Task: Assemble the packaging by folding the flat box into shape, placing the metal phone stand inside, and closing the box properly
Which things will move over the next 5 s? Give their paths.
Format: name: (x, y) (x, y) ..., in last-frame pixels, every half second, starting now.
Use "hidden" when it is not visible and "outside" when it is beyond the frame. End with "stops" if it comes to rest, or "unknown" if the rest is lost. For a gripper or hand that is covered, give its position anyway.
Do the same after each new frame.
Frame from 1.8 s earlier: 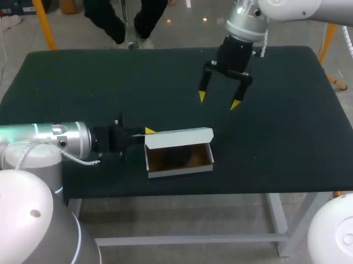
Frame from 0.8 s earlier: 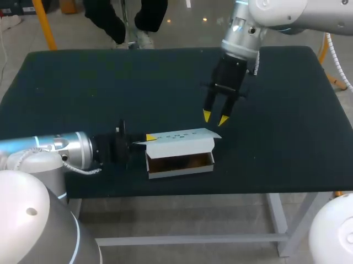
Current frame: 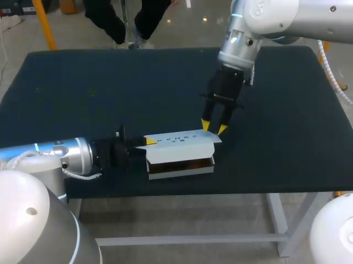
robot's left gripper: (151, 144) (151, 144) (151, 145) (149, 145) (137, 148) (121, 138) (121, 132) (125, 124) (131, 119) (133, 115) (137, 117)
robot's right gripper: (214, 130) (214, 134) (214, 136) (215, 137) (215, 137) (215, 138) (215, 139) (215, 139) (214, 139) (215, 139) (217, 139)

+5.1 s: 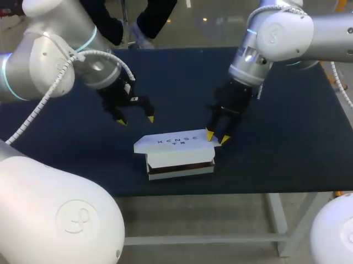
robot's left gripper: (137, 118) (138, 118) (139, 127) (143, 141) (145, 147) stops
robot's right gripper: (217, 139) (216, 140) (217, 141) (217, 142) (217, 143) (217, 143) (216, 144) (215, 146) stops

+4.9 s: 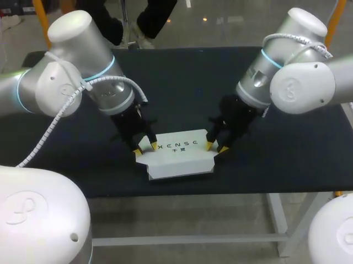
robot's left gripper: (146, 148) (146, 149) (148, 150) (146, 153) (146, 154) (145, 155) (148, 155) stops
robot's right gripper: (216, 148) (215, 148) (214, 150) (215, 151) (214, 151) (213, 152) (212, 153) stops

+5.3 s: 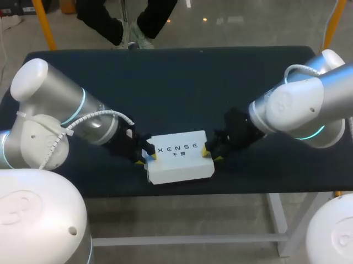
robot's left gripper: (147, 158) (148, 156) (148, 153) (148, 151) (148, 150) (148, 149) (149, 148) (150, 145) (150, 143) (150, 141) (151, 140)
robot's right gripper: (211, 155) (211, 153) (211, 152) (211, 150) (210, 150) (210, 149) (210, 145) (211, 143) (210, 141) stops

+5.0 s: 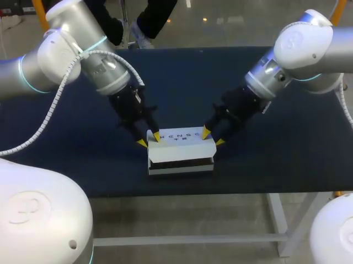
robot's left gripper: (151, 140) (151, 139) (152, 138) (153, 137) (153, 135) (153, 135) (153, 135) (153, 133) (153, 131) (152, 129) (152, 126)
robot's right gripper: (211, 140) (212, 138) (213, 136) (213, 134) (213, 132) (213, 132) (213, 133) (213, 131) (213, 130) (212, 128) (210, 126)

